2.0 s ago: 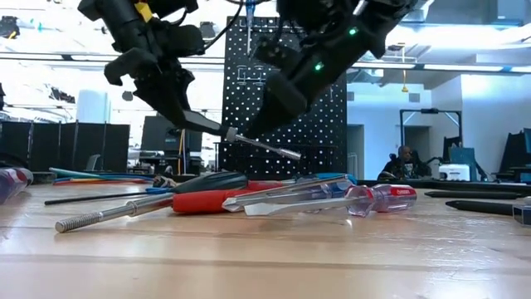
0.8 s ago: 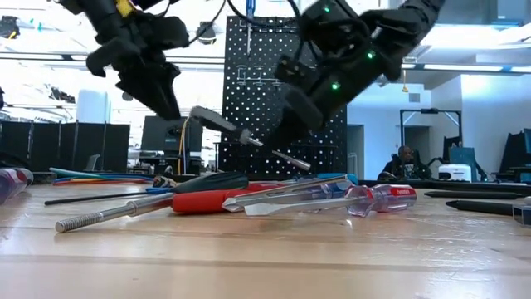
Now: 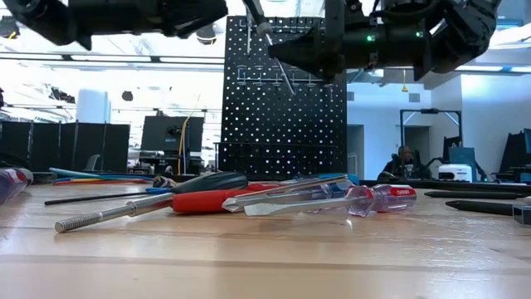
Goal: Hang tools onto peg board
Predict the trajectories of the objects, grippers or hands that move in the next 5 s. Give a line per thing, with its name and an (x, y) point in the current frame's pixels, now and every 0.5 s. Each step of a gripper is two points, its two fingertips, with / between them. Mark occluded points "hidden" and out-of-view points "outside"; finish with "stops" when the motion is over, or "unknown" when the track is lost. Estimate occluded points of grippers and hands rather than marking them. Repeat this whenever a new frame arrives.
grey-handled nut driver: (268, 38) (268, 40) (267, 38) (258, 30) (238, 12) (242, 22) (241, 33) (241, 44) (243, 57) (244, 65) (244, 65)
robot's left gripper: (228, 12)/(227, 7) (262, 8)/outside (258, 2)/outside outside outside outside (244, 12)/(247, 11) (244, 32)/(247, 30) (244, 36)/(251, 31) (224, 14)/(231, 8) (229, 54)/(231, 52)
robot's right gripper: (269, 59)/(270, 60) (269, 61)/(269, 62) (269, 62)/(269, 62) (273, 84)/(277, 87) (272, 85)/(277, 89) (273, 87)/(278, 91) (273, 87)/(278, 91) (273, 87)/(278, 91) (273, 88)/(278, 92) (273, 93)/(278, 96) (275, 101)/(279, 103)

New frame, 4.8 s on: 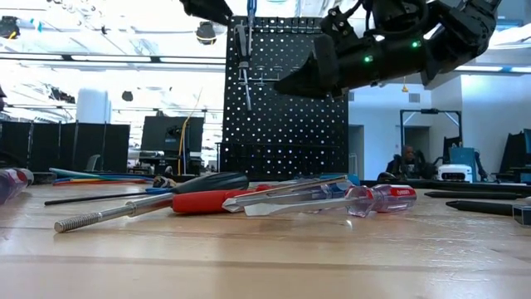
red T-handle hex key: (251, 186) (251, 186) (251, 186) (251, 186) (251, 186) (249, 183) (243, 151) (237, 93) (237, 93) (237, 91) (261, 66)
thin black-shafted screwdriver: (137, 194) (137, 194) (137, 194) (148, 194) (154, 194) stops
blue and black handled tool: (317, 182) (317, 182) (317, 182) (317, 182) (317, 182) (309, 181) (298, 181) stops
robot's left gripper: (229, 24)/(232, 17) (205, 104)/(201, 102) (194, 143)/(179, 145) (207, 180)/(194, 188) (213, 177)/(205, 183) (208, 182)/(208, 182) (200, 154)/(200, 154) (194, 111)/(194, 111) (195, 112)/(195, 112) (195, 112)/(195, 111) (199, 123)/(197, 122)
robot's right gripper: (273, 94)/(278, 97) (281, 107)/(285, 109) (284, 99)/(290, 102) (285, 103)/(292, 106) (286, 104)/(292, 106) (286, 103)/(292, 106) (286, 105)/(292, 107) (288, 100)/(286, 97) (255, 108)/(255, 97) (251, 111)/(251, 107) (267, 98)/(268, 98)

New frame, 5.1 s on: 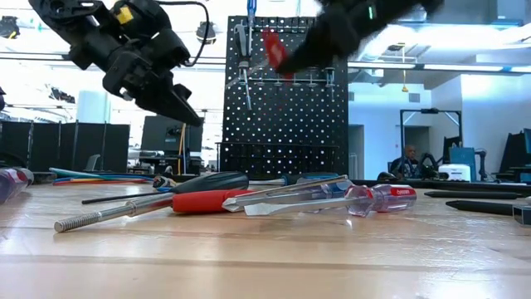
red T-handle hex key: (265, 61) (302, 33) (322, 33) (331, 34) (330, 30) (328, 21) (325, 30) (322, 39) (320, 35) (318, 27) (316, 20)
robot's left gripper: (199, 125)/(196, 124) (195, 129)/(191, 128) (196, 129)/(191, 128) (196, 129)/(192, 127) (196, 128)/(192, 127) (196, 128)/(192, 127) (196, 128)/(192, 127) (196, 128)/(192, 127) (203, 121)/(199, 120) (238, 56)/(235, 55) (276, 3)/(275, 3)
robot's right gripper: (276, 80)/(277, 80) (316, 30)/(317, 31) (338, 41)/(339, 41) (345, 38)/(346, 38) (344, 36)/(344, 37) (344, 29)/(344, 29) (336, 53)/(337, 53) (334, 48)/(335, 48) (335, 48)/(336, 48) (344, 16)/(345, 17) (332, 28)/(331, 30)

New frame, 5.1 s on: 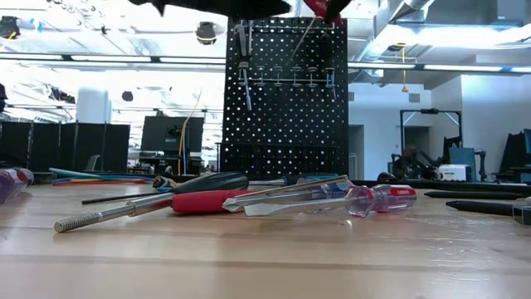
red T-handle hex key: (315, 18) (315, 16) (311, 10) (307, 7) (300, 2) hidden hidden hidden hidden hidden hidden
robot's left gripper: (289, 9)/(290, 9) outside outside outside outside outside outside outside outside outside (240, 13)/(240, 10)
robot's right gripper: (330, 27)/(328, 28) (329, 26)/(327, 27) (324, 20)/(323, 21) (324, 19)/(322, 21) (345, 31)/(341, 36) (302, 23)/(303, 28) outside/(283, 5) outside outside outside outside

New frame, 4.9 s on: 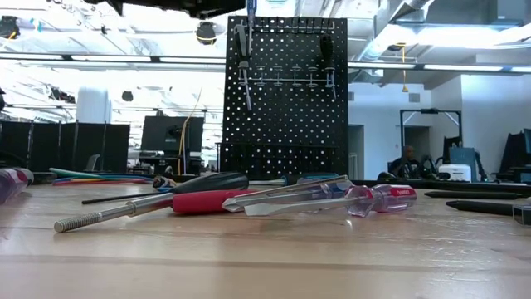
red T-handle hex key: hidden (314, 27) (315, 31) (318, 37) (314, 50) (312, 44) (312, 51) (312, 64) (312, 72) stops
robot's left gripper: (247, 5)/(247, 2) (235, 26)/(233, 22) (235, 24)/(233, 20) (235, 25)/(233, 20) (235, 25)/(233, 21) (235, 25)/(233, 20) (235, 25)/(233, 21) (235, 26)/(233, 22) (235, 27)/(232, 22) (235, 27)/(232, 23) (233, 32)/(230, 28)
robot's right gripper: outside (324, 19)/(326, 19) (325, 19)/(327, 20) (329, 26)/(331, 26) (323, 45)/(325, 46) (321, 40)/(323, 40) (323, 36)/(324, 37) (317, 59)/(319, 59) (314, 58)/(321, 59) (309, 43)/(316, 43) (320, 35)/(321, 35)

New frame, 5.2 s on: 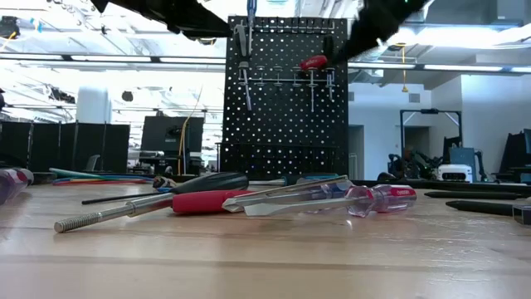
clear and red handled screwdriver: (10, 184) (10, 184) (10, 184) (10, 184) (10, 184) (10, 184) (10, 184) (10, 184) (10, 184) (28, 184) (71, 184)
robot's left gripper: (232, 34)/(229, 30) (233, 33)/(229, 29) (231, 36)/(228, 32) (227, 44)/(224, 39) (212, 77)/(210, 72) (171, 124)/(170, 124) (187, 173)/(184, 176) (186, 156)/(183, 157) (137, 155)/(123, 157) (15, 171)/outside (68, 185)/(32, 192)
robot's right gripper: (330, 69)/(331, 68) (300, 95)/(306, 99) (268, 119)/(277, 122) (258, 114)/(263, 117) (257, 135)/(257, 139) (261, 138)/(261, 141) (263, 151)/(264, 153) (265, 155)/(266, 156) stops

